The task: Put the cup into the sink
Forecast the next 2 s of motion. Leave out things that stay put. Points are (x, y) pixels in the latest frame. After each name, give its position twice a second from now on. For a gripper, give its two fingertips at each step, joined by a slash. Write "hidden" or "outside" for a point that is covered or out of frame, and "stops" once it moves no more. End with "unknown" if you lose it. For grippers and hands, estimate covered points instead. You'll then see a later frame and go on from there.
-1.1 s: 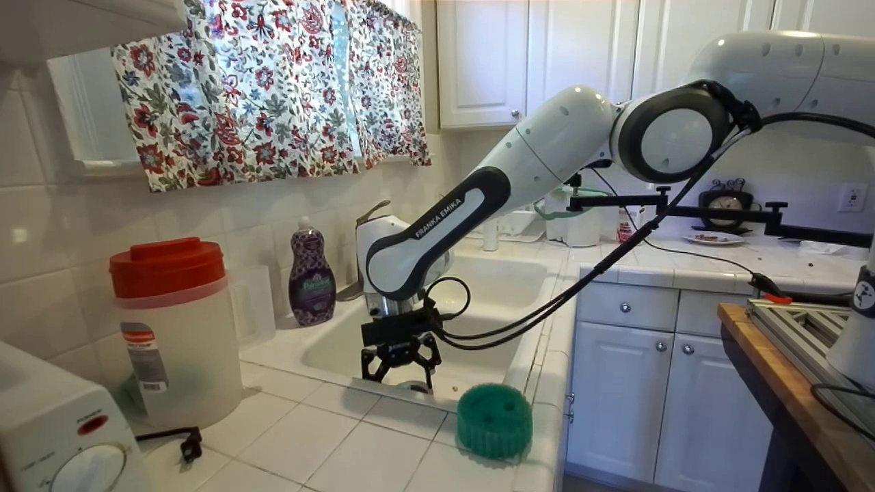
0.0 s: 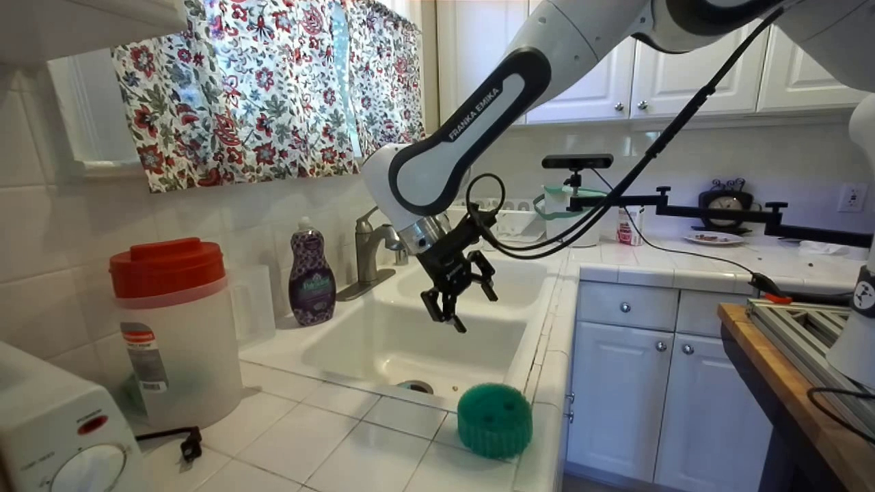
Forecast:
gripper: (492, 300)/(463, 330) (482, 296)/(451, 322) (490, 296)/(461, 316) (511, 274)/(494, 298) (493, 270)/(479, 296)

